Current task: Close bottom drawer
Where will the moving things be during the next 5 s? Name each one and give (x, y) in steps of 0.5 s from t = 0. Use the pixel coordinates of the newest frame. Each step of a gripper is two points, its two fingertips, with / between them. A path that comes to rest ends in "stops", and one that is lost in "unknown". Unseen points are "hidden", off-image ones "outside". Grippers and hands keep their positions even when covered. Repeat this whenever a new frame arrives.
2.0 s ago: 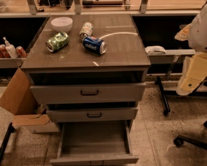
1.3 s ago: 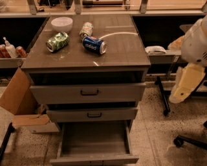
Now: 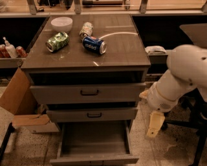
black office chair: (201, 116) (201, 113) (201, 110) (200, 108) (199, 107) stops
robot gripper with yellow fingers: (140, 96)/(148, 138) (141, 109)/(147, 150) (141, 116)/(144, 156) (139, 120)/(141, 159) (136, 128)/(138, 163) (134, 130)/(136, 165) (131, 133)/(136, 165) (127, 136)/(136, 165) (123, 139)/(136, 165) (123, 144)/(135, 165) (125, 156)/(134, 165)

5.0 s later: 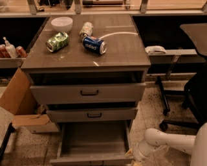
grey drawer with black handle: (95, 144) (95, 144) (95, 144) (95, 141) (94, 139) (94, 138) (94, 137) (94, 134) (94, 131) (94, 126) (94, 126)
robot gripper with yellow fingers: (125, 156)/(134, 165) (125, 164)/(130, 165) (125, 165)/(128, 165) (122, 165)/(125, 165) (120, 163)/(122, 165) (120, 162)/(122, 165) (118, 158)/(120, 161) (117, 153)/(119, 157) (116, 148)/(117, 151) (114, 141)/(115, 144) (113, 141)/(114, 144)

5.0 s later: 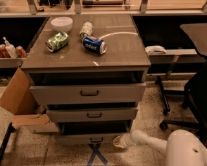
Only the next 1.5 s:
grey drawer with black handle: (94, 126) (94, 123) (94, 121) (94, 120)
robot gripper with yellow fingers: (113, 141)/(114, 144) (113, 138)/(114, 142) (112, 135)/(113, 138) (110, 131)/(111, 134)

